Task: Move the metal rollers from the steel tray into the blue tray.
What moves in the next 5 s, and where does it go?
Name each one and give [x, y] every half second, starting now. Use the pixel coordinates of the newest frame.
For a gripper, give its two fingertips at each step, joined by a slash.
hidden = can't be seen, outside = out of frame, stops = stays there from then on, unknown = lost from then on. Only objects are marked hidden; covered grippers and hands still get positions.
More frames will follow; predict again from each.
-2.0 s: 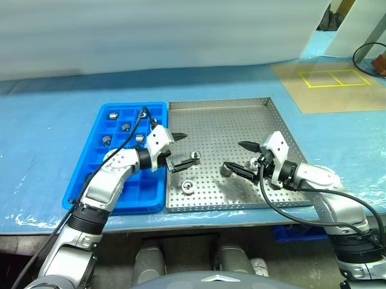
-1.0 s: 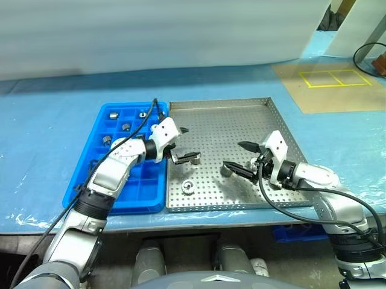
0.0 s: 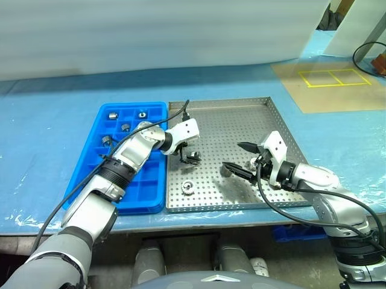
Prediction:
metal roller: [195, 158] [195, 158] [187, 145] [176, 130] [134, 135] [121, 148] hidden hidden hidden hidden hidden
metal roller: [188, 187] [188, 187] [188, 187] [188, 187] [195, 187] [200, 187] [201, 187] [201, 187] [197, 187] [191, 187] [189, 187]
metal roller: [227, 170] [227, 170] [227, 170] [228, 169] [236, 172] [242, 174] [244, 174] [244, 174] hidden [231, 170] [228, 169]
metal roller: [255, 164] [255, 164] hidden hidden hidden [271, 173] [271, 173] [271, 173] hidden [258, 165] [256, 164]
metal roller: [277, 183] hidden hidden [277, 183] [286, 189] hidden hidden hidden [291, 191] hidden hidden
metal roller: hidden hidden hidden [271, 150] hidden hidden hidden hidden [284, 154] [276, 151] [272, 150]
left gripper: [195, 139]/[202, 160] [197, 151]/[201, 168] [187, 141]/[193, 151] [176, 126]/[184, 132] [130, 132]/[142, 135] [117, 146]/[129, 147] [107, 150]/[127, 151] [110, 143]/[140, 147] [161, 128]/[185, 142] [193, 144]/[203, 168] [195, 163]/[199, 188]
right gripper: [236, 144]/[222, 163] [236, 146]/[222, 164] [230, 146]/[216, 165] [222, 146]/[210, 165] [210, 139]/[200, 160] [203, 141]/[195, 163] [202, 141]/[195, 163] [205, 143]/[198, 164] [219, 148]/[209, 169] [229, 157]/[220, 181] [234, 161]/[224, 184]

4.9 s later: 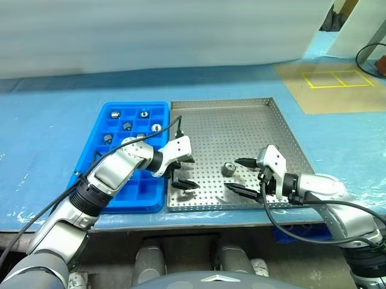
metal roller: [189, 187] [188, 186] [187, 183] [186, 183] [194, 156] [155, 135] [128, 140] [126, 142] [133, 144] hidden hidden
metal roller: [229, 169] [227, 169] [227, 169] [226, 169] [226, 169] [234, 170] hidden hidden hidden hidden [241, 172]
metal roller: hidden hidden hidden hidden hidden [286, 188] hidden hidden hidden hidden [294, 191]
metal roller: [273, 150] [271, 149] [270, 149] [269, 148] hidden [280, 154] hidden hidden hidden hidden [287, 156]
left gripper: [195, 161]/[200, 187] [193, 168]/[195, 192] [191, 174]/[192, 196] [190, 178]/[189, 193] [196, 151]/[199, 159] [152, 131]/[162, 135] [124, 136]/[135, 138] [121, 139]/[134, 141] [127, 141]/[140, 142] [135, 128]/[156, 131] [158, 109]/[184, 117]
right gripper: [234, 161]/[224, 184] [235, 161]/[224, 183] [234, 160]/[223, 182] [234, 159]/[222, 181] [230, 155]/[219, 177] [217, 153]/[209, 175] [207, 152]/[201, 175] [205, 153]/[200, 176] [206, 154]/[200, 177] [211, 150]/[203, 172] [221, 146]/[212, 166]

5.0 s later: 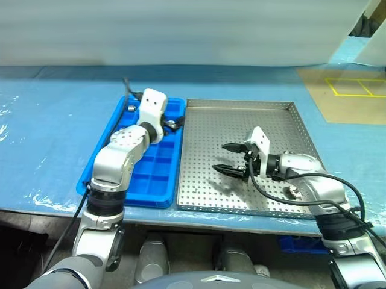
metal roller: hidden [94, 173] [90, 177] [88, 179] [88, 179] [96, 173] [108, 165] hidden hidden hidden hidden
metal roller: hidden [114, 154] [111, 156] [109, 157] [109, 158] [116, 154] hidden [136, 145] [138, 145] [140, 143] hidden
metal roller: [241, 172] [229, 169] [223, 167] [222, 167] [213, 160] [176, 131] [145, 146] [127, 167] [123, 175] hidden hidden
metal roller: [294, 191] hidden [272, 177] [272, 177] [271, 177] [279, 183] [290, 190] hidden hidden hidden [293, 190]
metal roller: [287, 156] [273, 149] [264, 146] [263, 145] [262, 145] [272, 149] hidden [293, 158] [295, 159] [297, 160] [290, 156]
left gripper: [158, 109]/[184, 117] [206, 128]/[221, 145] [221, 151]/[230, 169] [223, 159]/[231, 173] [214, 155]/[221, 164] [174, 128]/[185, 132] [141, 144]/[153, 146] [122, 164]/[136, 166] [118, 172]/[131, 174] [117, 160]/[142, 162] [142, 133]/[169, 141]
right gripper: [221, 146]/[212, 166] [247, 158]/[233, 176] [258, 164]/[241, 181] [260, 166]/[241, 182] [252, 161]/[235, 179] [228, 151]/[217, 170] [207, 151]/[200, 172] [201, 154]/[197, 176] [200, 155]/[196, 177] [202, 155]/[197, 177] [215, 146]/[206, 165]

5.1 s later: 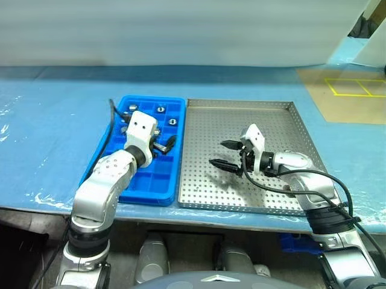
metal roller: hidden [102, 167] [98, 170] [98, 170] [99, 169] [105, 166] [110, 162] [113, 160] hidden hidden hidden
metal roller: hidden [123, 149] [119, 151] [119, 151] [121, 150] [126, 148] [132, 145] [134, 144] [140, 141] stops
metal roller: hidden [260, 163] [257, 161] [257, 161] [252, 159] [222, 150] [193, 142] [165, 141] [153, 148] [152, 158] [152, 160]
metal roller: [293, 190] hidden hidden hidden hidden hidden hidden [299, 188] [304, 193] stops
metal roller: [288, 155] hidden hidden hidden hidden hidden hidden [290, 156] [296, 160] stops
left gripper: [150, 126]/[176, 135] [191, 127]/[209, 143] [200, 130]/[215, 148] [208, 142]/[218, 164] [207, 146]/[216, 169] [185, 150]/[199, 170] [164, 153]/[182, 170] [147, 156]/[168, 170] [131, 164]/[156, 175] stops
right gripper: [220, 143]/[209, 161] [249, 147]/[232, 160] [259, 152]/[241, 163] [258, 156]/[244, 167] [251, 155]/[242, 163] [222, 146]/[214, 155] [193, 138]/[185, 147] [165, 137]/[157, 148] [153, 144]/[147, 155] [152, 154]/[147, 165] [150, 151]/[143, 168]

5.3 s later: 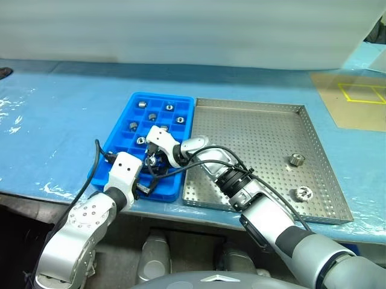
metal roller: hidden [114, 158] [101, 165] [97, 168] [95, 169] [93, 171] [93, 171] [94, 170] [103, 164] [112, 159] [113, 158]
metal roller: [141, 141] [137, 141] [122, 147] [118, 149] [116, 150] [114, 151] [114, 151] [115, 151] [124, 146] hidden [136, 141]
metal roller: [303, 193] hidden [280, 179] [280, 179] [278, 177] [275, 175] [271, 168] [252, 147] [196, 131] [180, 130] [170, 137]
metal roller: [297, 160] hidden hidden [271, 147] [269, 146] [266, 145] [265, 144] hidden hidden [288, 154] [289, 155]
left gripper: [134, 165]/[159, 176] [161, 142]/[182, 157] [188, 138]/[204, 155] [195, 141]/[209, 159] [197, 143]/[210, 161] [197, 144]/[210, 162] [195, 144]/[208, 162] [188, 143]/[203, 161] [169, 144]/[188, 160] [154, 148]/[176, 162] [151, 149]/[172, 162]
right gripper: [148, 149]/[141, 169] [191, 131]/[179, 148] [247, 129]/[230, 145] [276, 145]/[258, 163] [284, 161]/[269, 178] [280, 168]/[268, 181] [274, 163]/[264, 172] [254, 143]/[245, 151] [195, 128]/[188, 135] [180, 126]/[174, 135] [171, 132]/[165, 142]

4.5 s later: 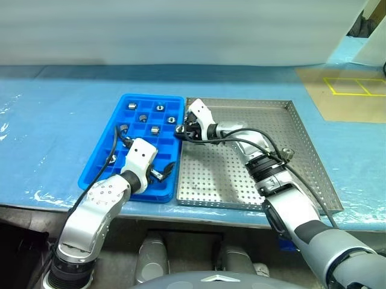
metal roller: [112, 159] [113, 158] [117, 157] [112, 159] [103, 164] [98, 167] [96, 168] [102, 165] [113, 159] [123, 154] [124, 154]
metal roller: hidden [136, 141] hidden [128, 144] [124, 146] [119, 148] [117, 149] [123, 146] [134, 142] [144, 139] [145, 138]
metal roller: [180, 130] [170, 137] hidden hidden hidden hidden hidden hidden hidden [179, 147] [179, 147]
metal roller: [288, 154] [289, 155] [293, 157] hidden [273, 148] [271, 147] [268, 144] [228, 134] [185, 140] [172, 161] [171, 167]
left gripper: [154, 148]/[176, 162] [151, 149]/[172, 162] [150, 147]/[172, 159] [165, 139]/[185, 153] [188, 134]/[205, 151] [201, 135]/[215, 153] [199, 136]/[213, 153] [182, 141]/[200, 157] [160, 154]/[181, 169] [147, 166]/[169, 179] [151, 169]/[173, 184]
right gripper: [180, 126]/[174, 135] [171, 132]/[165, 142] [172, 130]/[163, 145] [211, 121]/[197, 136] [255, 119]/[239, 132] [270, 126]/[255, 141] [268, 135]/[256, 144] [227, 129]/[217, 135] [184, 135]/[176, 144] [170, 155]/[165, 167] [168, 161]/[165, 175]

